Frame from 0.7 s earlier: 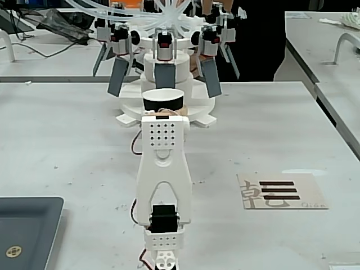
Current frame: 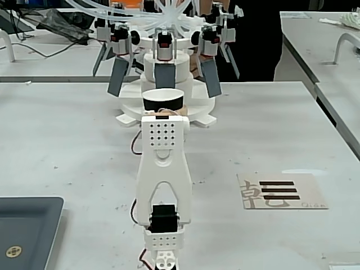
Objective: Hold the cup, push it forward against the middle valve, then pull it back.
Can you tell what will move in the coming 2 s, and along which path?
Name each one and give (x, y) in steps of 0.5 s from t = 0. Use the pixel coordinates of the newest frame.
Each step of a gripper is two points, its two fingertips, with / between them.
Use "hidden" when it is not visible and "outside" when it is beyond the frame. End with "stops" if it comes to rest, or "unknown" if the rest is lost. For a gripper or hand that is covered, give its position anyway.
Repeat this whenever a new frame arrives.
black and white paper cup: (163, 106) (163, 105) (163, 101) (163, 98) (163, 108)
white robot gripper: (146, 110)/(181, 110) (145, 109)/(181, 109) (145, 106)/(180, 106) (145, 102)/(180, 102) (146, 112)/(181, 112)

